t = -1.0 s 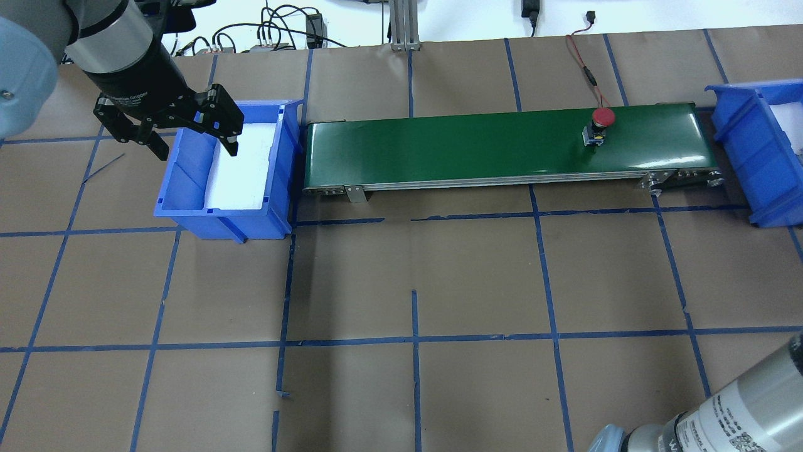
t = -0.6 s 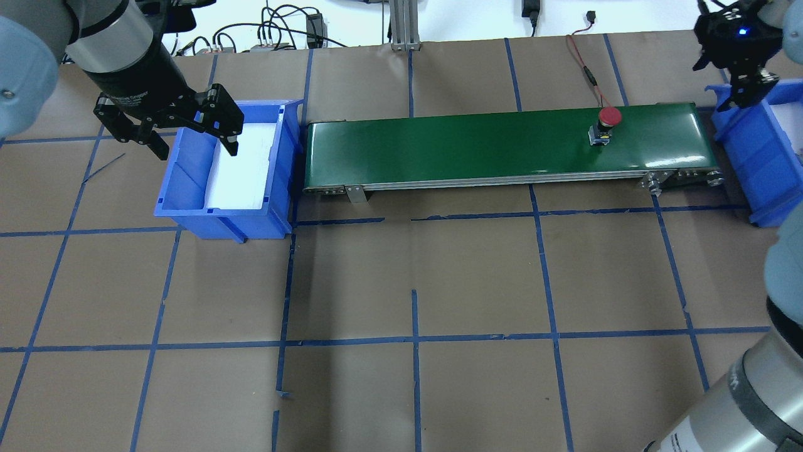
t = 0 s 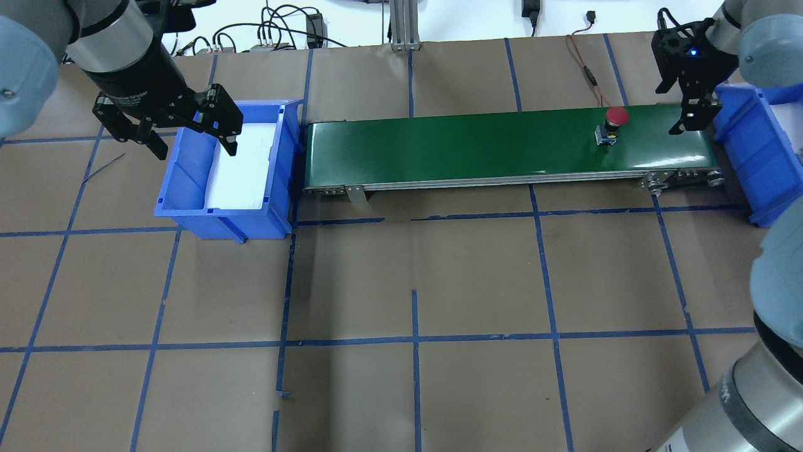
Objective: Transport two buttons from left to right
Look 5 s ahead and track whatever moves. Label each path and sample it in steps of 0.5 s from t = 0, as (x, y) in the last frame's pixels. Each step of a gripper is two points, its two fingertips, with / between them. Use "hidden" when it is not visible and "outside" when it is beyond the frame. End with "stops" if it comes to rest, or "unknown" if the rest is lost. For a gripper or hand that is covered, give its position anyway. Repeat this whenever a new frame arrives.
red push button: (611, 126) (617, 125) (623, 125) (630, 124) (635, 124) (641, 124) (645, 124) (656, 125) (685, 104) (753, 114) (800, 126)
robot's right gripper: (676, 130)/(664, 92) (662, 138)/(654, 100) (657, 142)/(651, 103) (653, 143)/(646, 105) (654, 148)/(647, 110) (654, 150)/(647, 112) (652, 150)/(646, 112) (657, 145)/(652, 122) (681, 123)/(676, 105) (797, 108)/(790, 88) outside

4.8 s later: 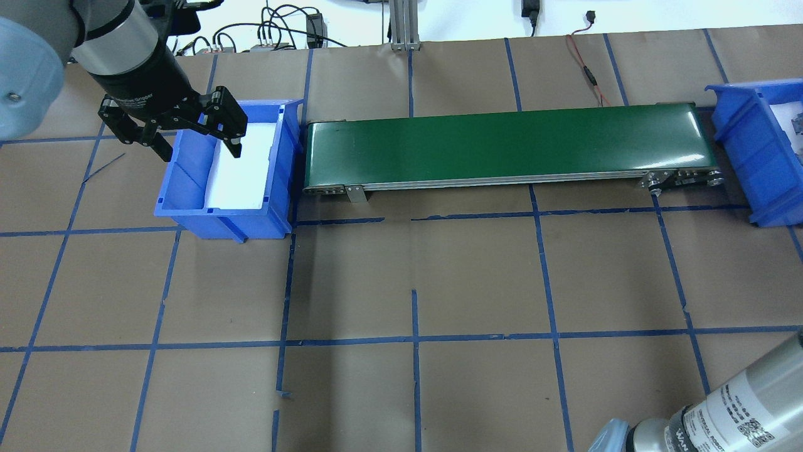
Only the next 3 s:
red push button: (802, 122) (797, 137) stops
robot's right gripper: outside (791, 156)/(783, 139) (795, 165)/(784, 139) outside outside (696, 136)/(727, 92) (547, 124)/(600, 91)

